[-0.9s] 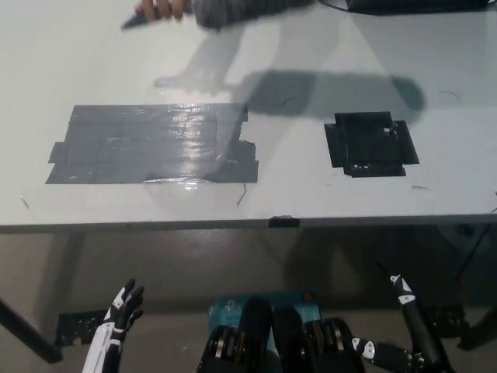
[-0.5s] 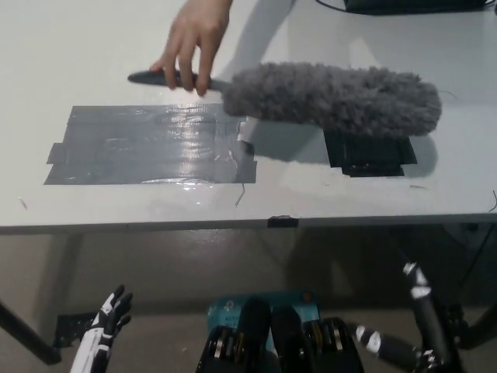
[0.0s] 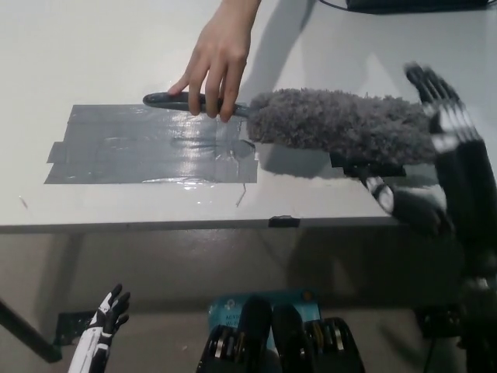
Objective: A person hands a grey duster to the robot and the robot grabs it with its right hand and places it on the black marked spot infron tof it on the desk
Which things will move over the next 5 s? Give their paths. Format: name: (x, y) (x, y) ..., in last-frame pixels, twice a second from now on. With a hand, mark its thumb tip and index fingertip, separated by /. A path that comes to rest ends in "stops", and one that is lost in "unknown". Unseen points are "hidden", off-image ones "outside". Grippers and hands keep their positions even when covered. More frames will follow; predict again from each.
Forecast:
grey fluffy duster: (315, 123) (325, 117) (321, 118) (326, 115) (334, 30) (348, 59) (358, 95) (360, 113) (356, 106) stops
human hand: (227, 98)/(224, 121) (235, 89)/(234, 113) (243, 87)/(240, 111) (242, 84)/(240, 107) outside outside outside outside outside outside outside
left robot hand: (128, 316)/(120, 285) (129, 305)/(121, 273) (131, 302)/(123, 269) (132, 301)/(124, 269) (131, 301)/(124, 269) (130, 300)/(123, 267) (132, 298)/(120, 261) (134, 295)/(119, 254) (136, 289)/(121, 249) (137, 281)/(129, 247) (144, 290)/(139, 257)
right robot hand: (356, 170)/(408, 67) (323, 147)/(318, 51) (331, 152)/(331, 88) (342, 146)/(332, 75) (373, 68)/(367, 3) (373, 85)/(363, 37) (383, 92)/(367, 44) (389, 96)/(369, 48) (419, 26)/(458, 0) (367, 236)/(384, 145) (350, 326)/(376, 241)

